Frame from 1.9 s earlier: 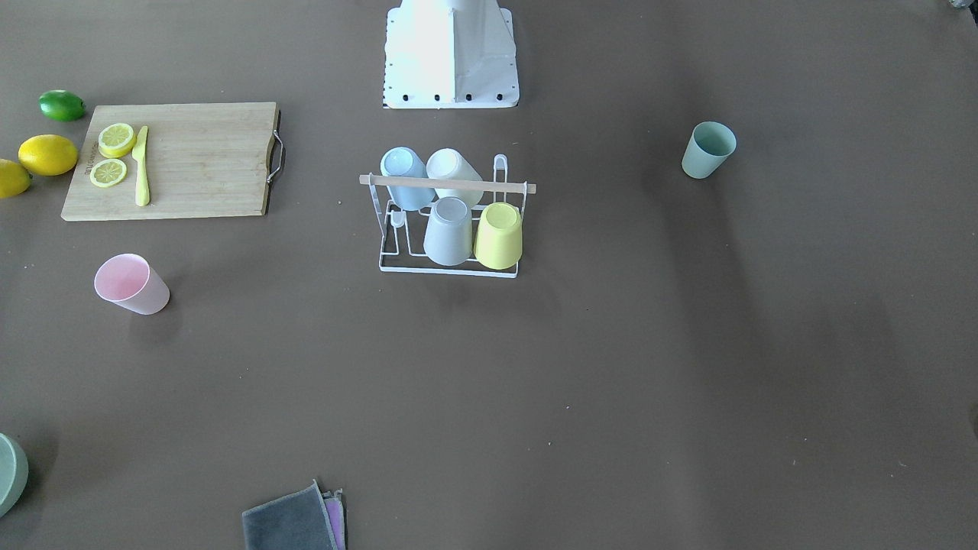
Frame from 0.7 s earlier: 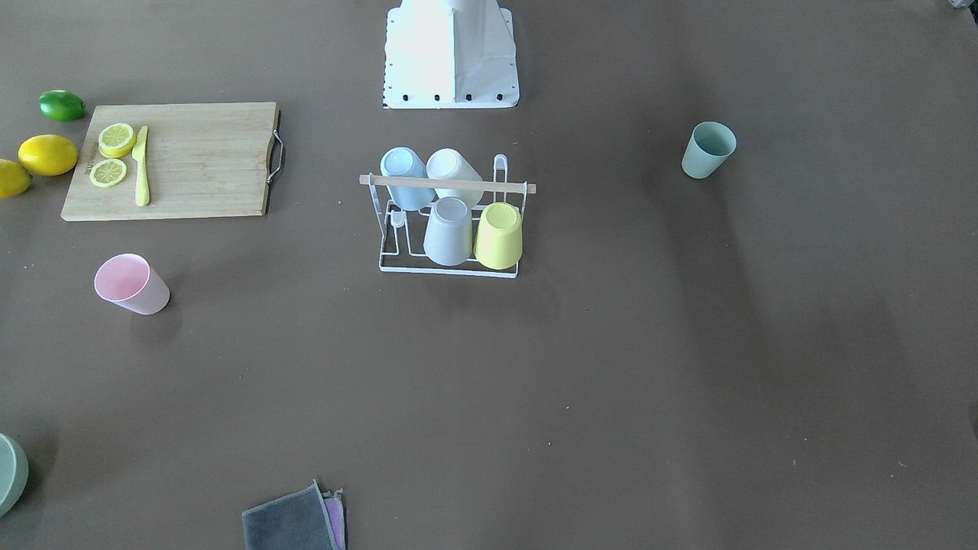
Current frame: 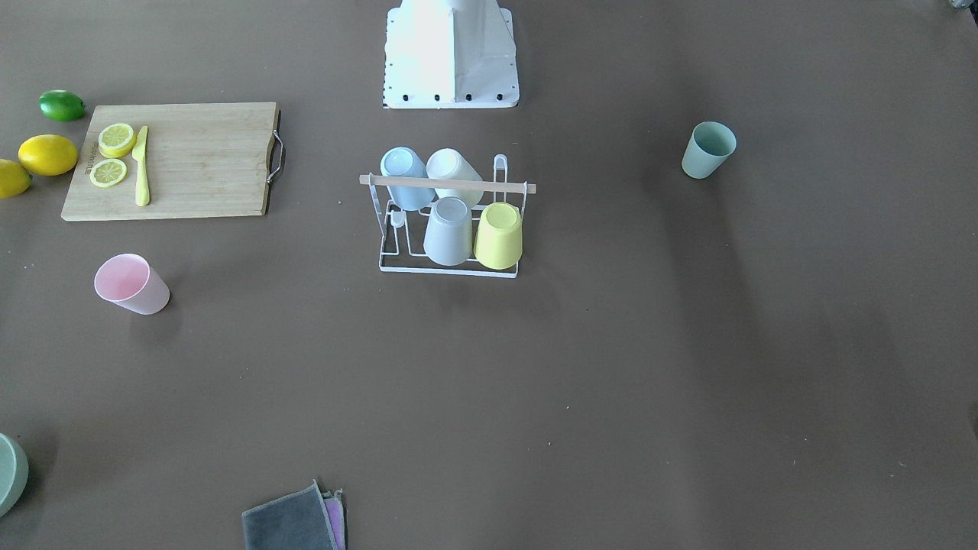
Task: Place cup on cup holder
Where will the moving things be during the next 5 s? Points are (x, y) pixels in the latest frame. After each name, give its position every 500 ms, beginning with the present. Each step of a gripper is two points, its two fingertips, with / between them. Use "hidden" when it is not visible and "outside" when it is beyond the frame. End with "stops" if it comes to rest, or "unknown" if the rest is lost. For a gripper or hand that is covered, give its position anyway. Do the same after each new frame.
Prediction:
robot's left gripper: outside outside outside (972, 207)/(922, 213) (896, 216)/(849, 224) (832, 209)/(790, 216) (782, 198)/(741, 203) (756, 183)/(715, 189) (744, 177)/(704, 184) (735, 174)/(695, 180) (728, 170)/(688, 176)
robot's right gripper: outside outside outside outside outside outside outside (71, 315)/outside (113, 302)/(46, 319) (151, 296)/(93, 323) (164, 288)/(109, 322)

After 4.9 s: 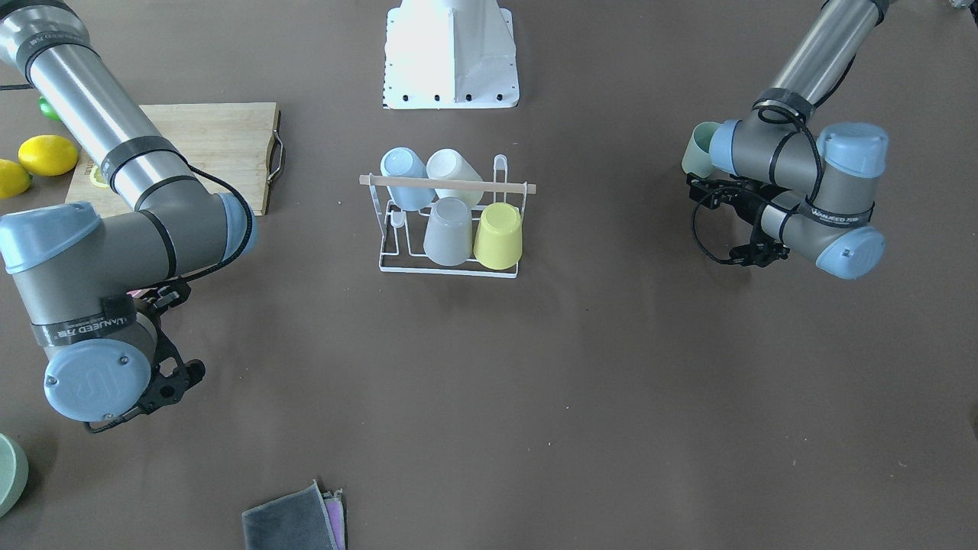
mint green cup: (707, 150) (707, 150) (707, 150) (707, 150) (706, 149) (709, 151) (717, 155) (725, 160) (755, 170) (791, 183) (814, 195)
robot's left gripper: (729, 170)/(689, 176) (727, 168)/(687, 174) (725, 166)/(685, 171) (721, 164)/(682, 168) (717, 162)/(683, 166) (711, 162)/(684, 165) (711, 163)/(684, 166) (726, 171)/(699, 176) (762, 186)/(736, 192) (804, 199)/(779, 202) (823, 217)/(796, 209)
robot's right gripper: (166, 288)/(110, 322) (155, 291)/(103, 329) (158, 298)/(111, 338) (177, 294)/(132, 331) (192, 288)/(148, 324) (183, 286)/(140, 325) (177, 284)/(134, 323) (173, 278)/(132, 318) (163, 276)/(123, 317) (160, 269)/(121, 311) (157, 266)/(123, 304)

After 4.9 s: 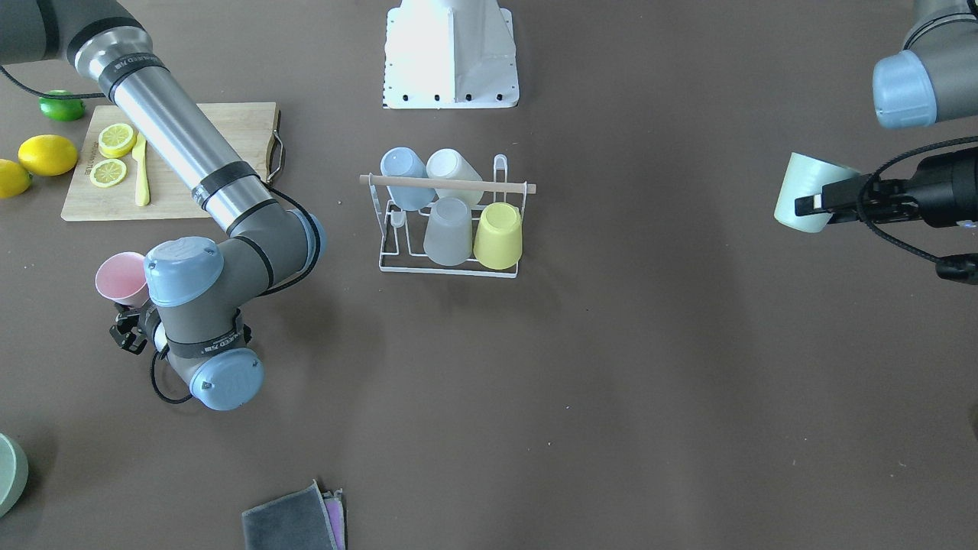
mint green cup: (814, 194) (814, 205) (822, 220) (804, 220) (706, 176) (629, 142) (595, 127) (561, 111) (531, 106) (509, 121) (502, 121)
pink cup: (131, 283) (125, 283) hidden hidden hidden (83, 371) (94, 359) (105, 347) (145, 331) (249, 306) (332, 252)
robot's left gripper: (822, 216)/(795, 208) (829, 234)/(799, 217) (834, 252)/(798, 224) (844, 262)/(801, 222) (764, 225)/(725, 179) (620, 124)/(596, 81) (573, 57)/(559, 16) (569, 83)/(554, 44) (538, 114)/(526, 77) (517, 127)/(505, 91) (511, 125)/(499, 91)
robot's right gripper: (158, 266)/(123, 305) (147, 266)/(119, 302) (129, 265)/(96, 302) (97, 290)/(50, 322) (98, 331)/(42, 360) (116, 355)/(60, 385) (102, 343)/(49, 379) (106, 326)/(63, 370) (173, 312)/(133, 365) (277, 282)/(242, 336) (356, 226)/(331, 279)

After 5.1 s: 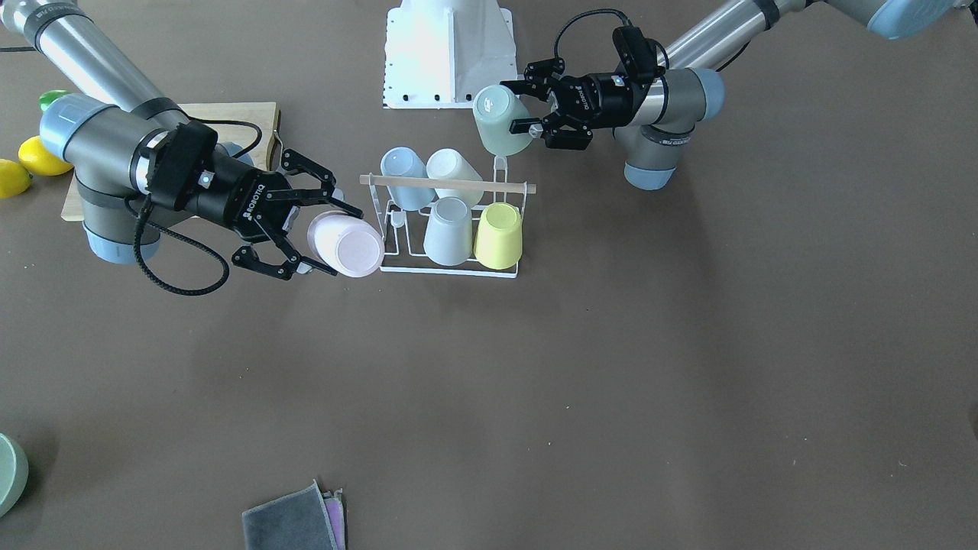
mint green cup: (501, 121) (496, 117) (494, 116) (499, 128) (501, 137) (501, 144) (501, 156) (501, 170) stops
pink cup: (345, 243) (374, 224) (396, 209) (401, 207) (401, 214) (399, 223) stops
robot's left gripper: (510, 124)/(498, 90) (505, 121)/(494, 88) (500, 120)/(489, 87) (507, 131)/(495, 98) (510, 143)/(497, 110) (509, 145)/(495, 111) (516, 153)/(496, 104) (517, 153)/(497, 104) (525, 158)/(502, 108) (540, 210)/(508, 155) (619, 324)/(569, 277)
robot's right gripper: (365, 219)/(340, 271) (393, 203)/(371, 249) (413, 189)/(395, 231) (413, 190)/(395, 230) (414, 188)/(396, 229) (395, 189)/(368, 242) (375, 215)/(345, 272) (313, 252)/(276, 313) (132, 298)/(81, 350) outside outside

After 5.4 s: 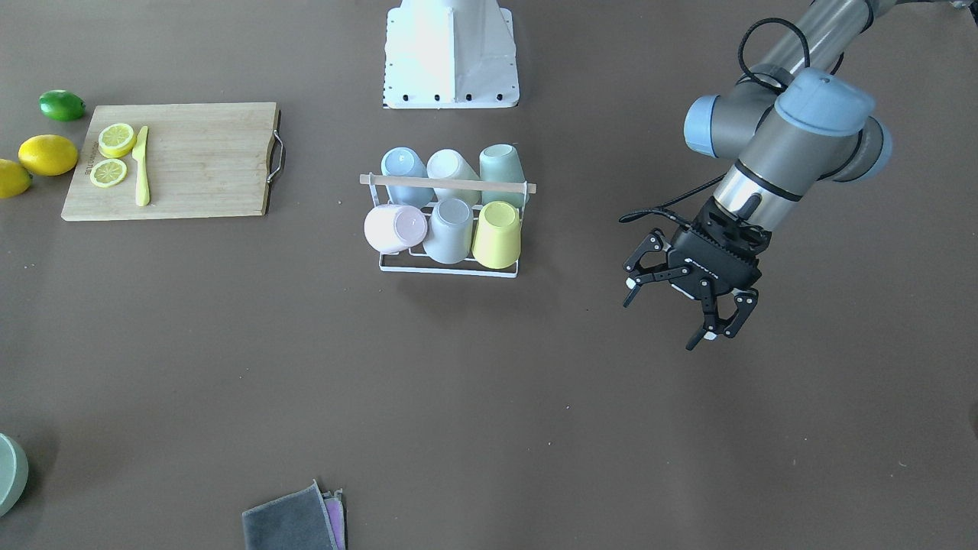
robot's left gripper: (684, 346)/(627, 306) (810, 306)/(740, 290) (965, 262)/(890, 257) outside outside outside outside stops

